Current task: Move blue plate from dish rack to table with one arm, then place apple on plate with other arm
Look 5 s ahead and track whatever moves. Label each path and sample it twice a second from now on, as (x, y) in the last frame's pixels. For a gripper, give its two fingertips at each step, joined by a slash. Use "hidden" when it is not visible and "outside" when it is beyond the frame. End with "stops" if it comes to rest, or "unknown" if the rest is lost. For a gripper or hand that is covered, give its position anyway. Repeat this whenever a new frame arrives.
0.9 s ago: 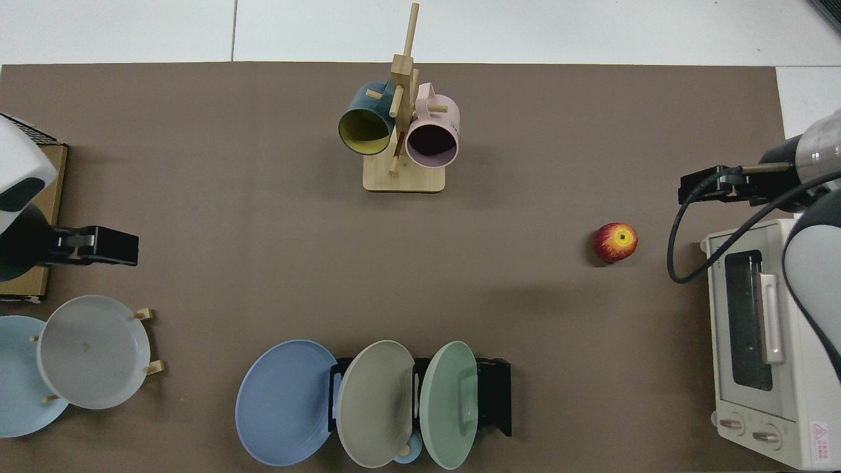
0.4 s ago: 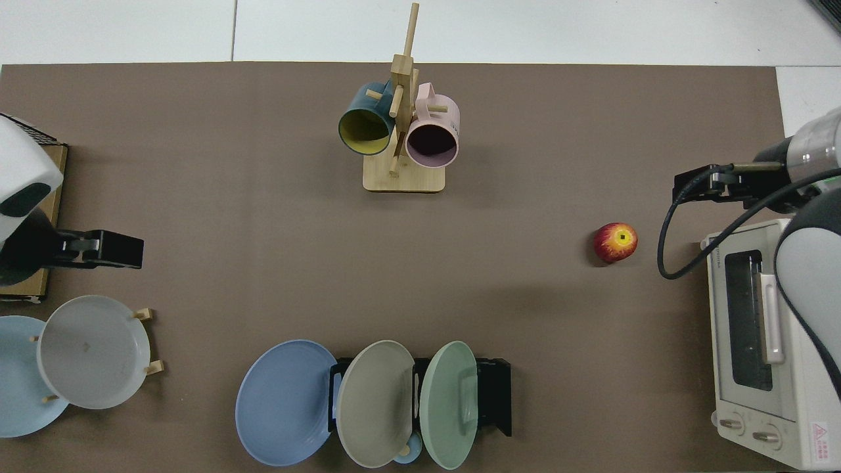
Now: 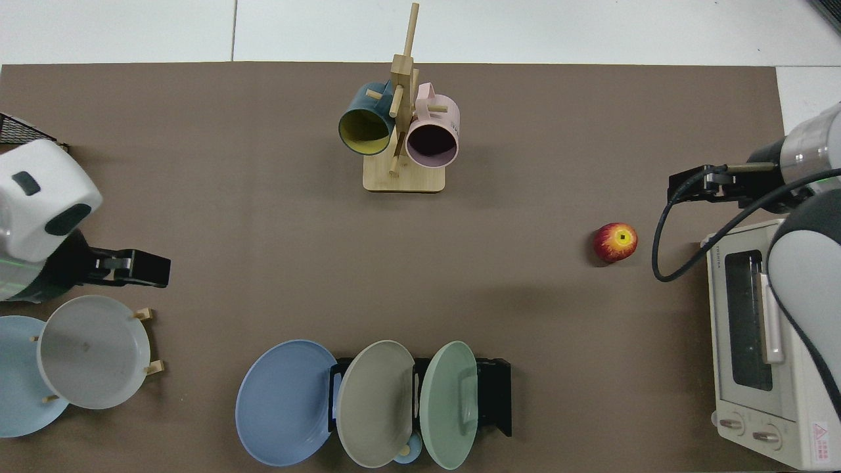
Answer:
blue plate: (286, 402) (286, 402) (286, 402) (288, 395) (266, 347) (290, 289) (339, 255) (360, 253) (374, 256) stops
red apple: (615, 242) (615, 242) (615, 242) (615, 241) (619, 239) (647, 217) (653, 205) (635, 210) (600, 223) (496, 269) hidden
robot's left gripper: (163, 280)/(86, 279) (252, 337)/(192, 332) (287, 378)/(232, 372) (268, 385)/(256, 383) (218, 356)/(211, 355) (245, 270)/(239, 270) (309, 246)/(305, 247) (334, 246)/(317, 247) (300, 255)/(269, 253) (207, 251)/(141, 241) (173, 244)/(99, 232)
robot's right gripper: (737, 201)/(670, 198) (676, 186)/(618, 187) (633, 212)/(585, 215) (642, 226)/(596, 231) (632, 241)/(596, 245) (663, 213)/(621, 218) (674, 204)/(627, 212) (643, 214)/(596, 221) (585, 233)/(537, 237) (491, 279)/(444, 275) (418, 289)/(378, 282)

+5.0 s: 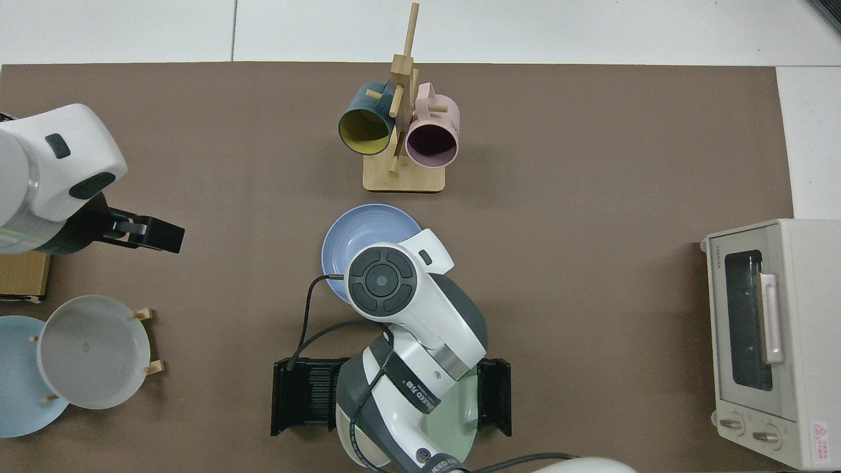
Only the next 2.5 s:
robot's left gripper: (173, 244)/(99, 232) (169, 243)/(95, 231) (151, 240)/(75, 229) stops
robot's right gripper: (417, 289)/(378, 282) (405, 280)/(369, 272) (403, 265)/(355, 253) (503, 190)/(448, 188) (663, 163)/(608, 181) (712, 195)/(648, 213)

